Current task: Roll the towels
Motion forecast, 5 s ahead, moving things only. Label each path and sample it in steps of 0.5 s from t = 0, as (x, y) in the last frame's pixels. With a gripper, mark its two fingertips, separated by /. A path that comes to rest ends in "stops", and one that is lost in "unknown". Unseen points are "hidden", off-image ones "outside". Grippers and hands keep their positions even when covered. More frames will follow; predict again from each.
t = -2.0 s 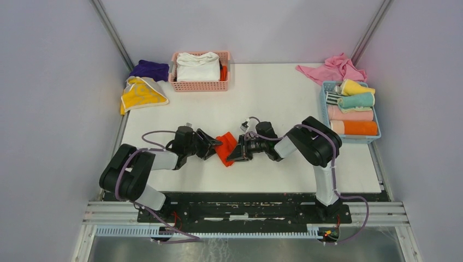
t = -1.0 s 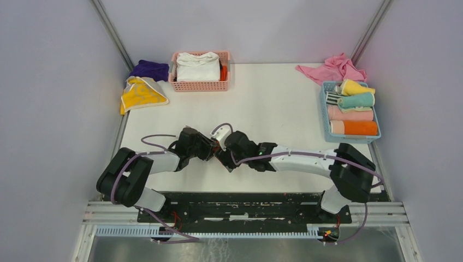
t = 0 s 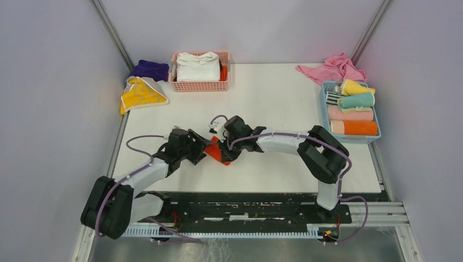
robot's right gripper: (223, 160)/(223, 159) (222, 165)/(222, 165) (223, 164)/(224, 165) (224, 159)/(235, 156) (218, 169)/(227, 152) (219, 166)/(223, 153) (220, 164)/(224, 151) (221, 160)/(227, 149) (219, 161)/(226, 148) (219, 161)/(224, 150) (220, 160)/(225, 151)

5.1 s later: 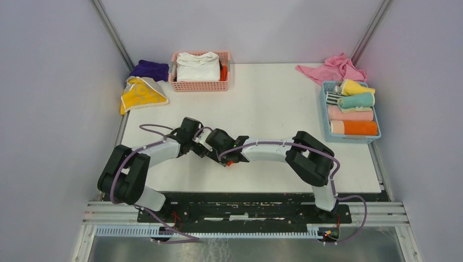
red-orange towel: (221, 154) (222, 153) (251, 141) (295, 125) (359, 115) (364, 114) (360, 115) stops
robot's left gripper: (212, 151)/(217, 144) (208, 144)/(214, 134) (185, 116)/(194, 107) (161, 110)/(179, 101) (163, 117)/(182, 110) (163, 120)/(183, 113) (163, 120)/(183, 114) (164, 121)/(183, 114) (163, 120)/(183, 113) (161, 117)/(181, 110) (142, 119)/(163, 109)
robot's right gripper: (220, 160)/(225, 151) (222, 157)/(225, 153) (246, 147)/(249, 145) (294, 113)/(299, 114) (358, 114)/(362, 117) (364, 114)/(367, 118) (353, 114)/(356, 117) (351, 113)/(355, 120) (348, 110)/(356, 124) (354, 108)/(367, 125) (332, 108)/(354, 118)

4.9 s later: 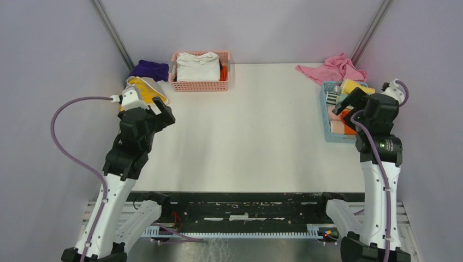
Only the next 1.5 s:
robot's right gripper: (339, 105)/(358, 118) (334, 122)/(359, 128) stops

